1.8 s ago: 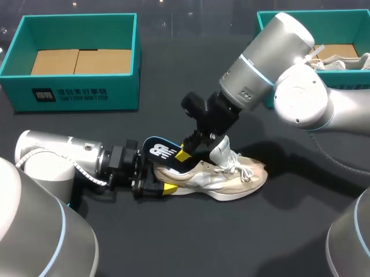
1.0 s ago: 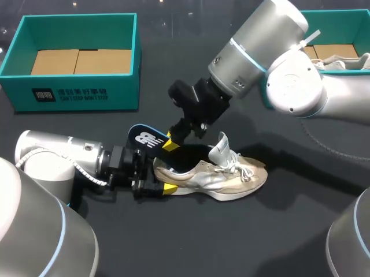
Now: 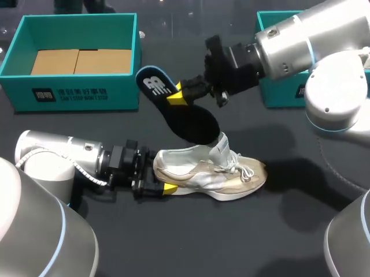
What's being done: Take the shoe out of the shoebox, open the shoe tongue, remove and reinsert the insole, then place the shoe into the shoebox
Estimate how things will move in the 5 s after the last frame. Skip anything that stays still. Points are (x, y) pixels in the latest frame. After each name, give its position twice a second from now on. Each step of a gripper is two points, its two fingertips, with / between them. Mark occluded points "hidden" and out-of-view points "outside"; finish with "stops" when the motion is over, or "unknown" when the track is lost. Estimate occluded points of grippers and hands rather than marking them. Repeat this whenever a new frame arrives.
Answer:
black and blue insole: (180, 109) (189, 100) (198, 95) (208, 100) (226, 112) (227, 121) (228, 124) stops
robot's left gripper: (179, 164)/(177, 187) (179, 164)/(177, 187) (179, 164)/(177, 187) (179, 164)/(177, 187) (179, 164)/(177, 187) (179, 164)/(177, 187) (179, 164)/(177, 187) (175, 164)/(172, 189) (162, 162)/(159, 187) (155, 159)/(151, 185) (155, 161)/(149, 187)
robot's right gripper: (168, 102)/(168, 101) (184, 95)/(184, 93) (191, 87)/(191, 85) (200, 92)/(200, 91) (220, 103)/(219, 102) (220, 113)/(220, 111) (223, 116)/(223, 115) stops

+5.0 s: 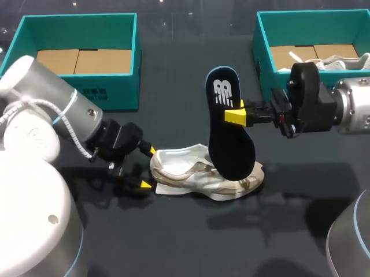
beige and white sneaker: (206, 173) (206, 173) (206, 173) (206, 173) (206, 173) (206, 173) (206, 173) (205, 172) (201, 164) (198, 160) (186, 154)
robot's left gripper: (155, 161)/(149, 187) (156, 155)/(149, 181) (162, 150)/(158, 177) (169, 142)/(164, 169) (181, 132)/(178, 159) (194, 140)/(192, 160) (197, 153)/(196, 163) (195, 160)/(195, 161) (195, 148)/(194, 149) (192, 144)/(191, 144) (190, 136)/(189, 136)

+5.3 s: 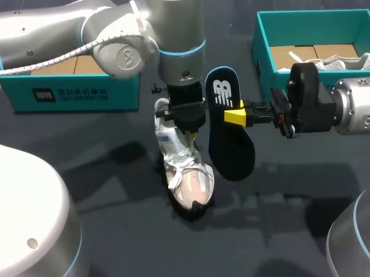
beige and white sneaker: (183, 157) (184, 168) (189, 174) stops
black and blue insole: (230, 125) (230, 125) (230, 125) (230, 125) (230, 125) (230, 125) (230, 125) (247, 103) (249, 95) (249, 85) (247, 87)
robot's left gripper: (188, 140)/(187, 140) (191, 153)/(190, 153) (197, 162)/(196, 162) (216, 158)/(199, 160) (225, 116)/(194, 129) (221, 101)/(195, 120) (215, 82)/(197, 109) (214, 71)/(206, 98) (213, 74)/(209, 102) (218, 72)/(213, 100) (219, 70)/(215, 98)
robot's right gripper: (224, 116)/(223, 115) (224, 116)/(223, 115) (224, 116)/(223, 115) (224, 116)/(223, 115) (224, 116)/(223, 115) (224, 116)/(223, 115) (224, 116)/(223, 115) (242, 88)/(242, 88) (244, 79)/(244, 79) (245, 66)/(245, 66) (243, 64)/(243, 65)

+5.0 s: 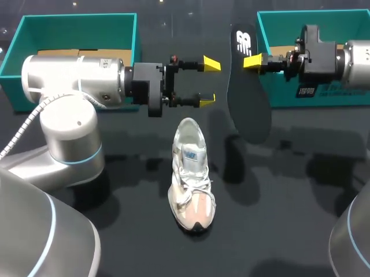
black and blue insole: (247, 87) (245, 85) (242, 85) (240, 85) (237, 85) (233, 84) (229, 82) (222, 83) (202, 88) (188, 87) (188, 76)
robot's left gripper: (219, 70)/(215, 98) (226, 69)/(220, 96) (231, 68)/(225, 92) (235, 75)/(232, 88) (237, 79)/(234, 88) (235, 82)/(235, 84) (234, 81)/(233, 83) (223, 79)/(222, 81) (202, 86)/(202, 88) (185, 87)/(185, 89) (189, 79)/(189, 81)
robot's right gripper: (243, 64)/(243, 65) (241, 60)/(241, 61) (235, 62)/(235, 63) (229, 59)/(229, 60) (233, 62)/(233, 63) (231, 61)/(231, 62) (230, 58)/(230, 63) (235, 55)/(234, 79) (242, 62)/(241, 87) stops

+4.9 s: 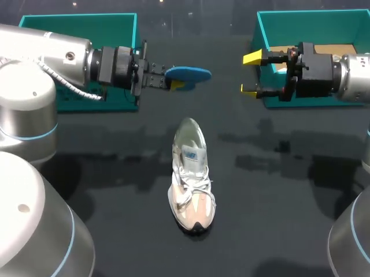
black and blue insole: (187, 77) (191, 71) (192, 74) (193, 78) (194, 82) (195, 86) (195, 90) stops
robot's left gripper: (187, 81)/(187, 83) (190, 78)/(189, 80) (187, 76)/(187, 77) (191, 74)/(191, 74) (196, 76)/(196, 74) (196, 79)/(197, 78) stops
robot's right gripper: (243, 62)/(241, 87) (243, 62)/(241, 87) (243, 62)/(241, 87) (243, 62)/(241, 87) (243, 62)/(241, 87) (241, 52)/(249, 76) (232, 29)/(252, 57) (204, 18)/(237, 39) (177, 26)/(220, 38) (162, 39)/(206, 42) (172, 38)/(215, 45)

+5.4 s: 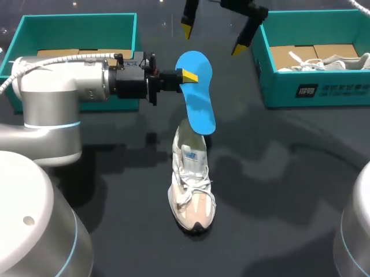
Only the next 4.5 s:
black and blue insole: (196, 91) (196, 91) (196, 91) (196, 91) (196, 91) (191, 73) (184, 56) (180, 49) (175, 51) (176, 68)
robot's left gripper: (197, 82)/(197, 80) (197, 82)/(197, 80) (197, 81)/(197, 80) (197, 81)/(197, 80) (197, 81)/(197, 80) (192, 68)/(192, 67) (186, 59)/(186, 59) (184, 59)/(184, 60) (180, 62)/(179, 63) (181, 72)/(181, 74)
robot's right gripper: (189, 40)/(229, 55) (204, 54)/(239, 75) (212, 61)/(238, 87) (222, 67)/(238, 96) (229, 68)/(234, 99) (234, 70)/(234, 101) stops

